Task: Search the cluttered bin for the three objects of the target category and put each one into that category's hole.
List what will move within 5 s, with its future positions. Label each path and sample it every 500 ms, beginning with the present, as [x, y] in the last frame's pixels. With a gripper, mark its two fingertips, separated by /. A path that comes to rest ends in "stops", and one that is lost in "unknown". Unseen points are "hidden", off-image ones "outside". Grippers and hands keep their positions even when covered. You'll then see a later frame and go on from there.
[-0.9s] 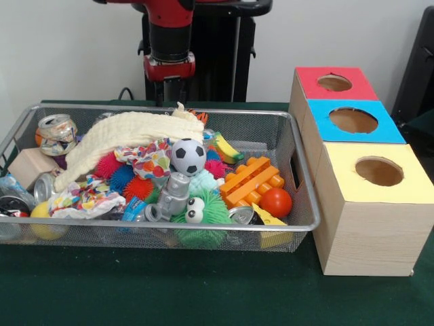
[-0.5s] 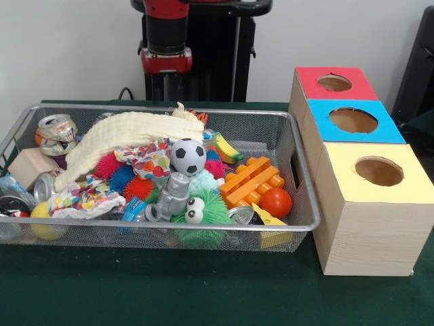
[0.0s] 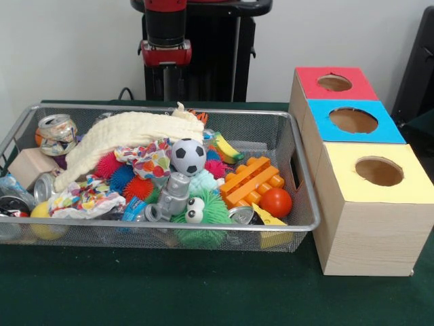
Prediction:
gripper: [177, 92]/[159, 93] [165, 88]/[147, 89] [158, 89]/[141, 89] [158, 99]/[141, 100] [154, 111]/[138, 112] [153, 120]/[136, 121] [151, 124]/[135, 126] [150, 131]/[134, 133] [145, 123]/[129, 124] [126, 98]/[109, 99] [117, 86]/[99, 85]

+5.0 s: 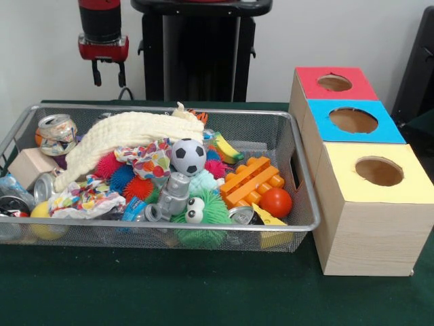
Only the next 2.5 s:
gripper: [117, 85]/[99, 85] [111, 87]/[92, 86] [113, 98]/[94, 97] [106, 109]/[86, 108] [105, 113]/[85, 113] [105, 113]/[85, 113]

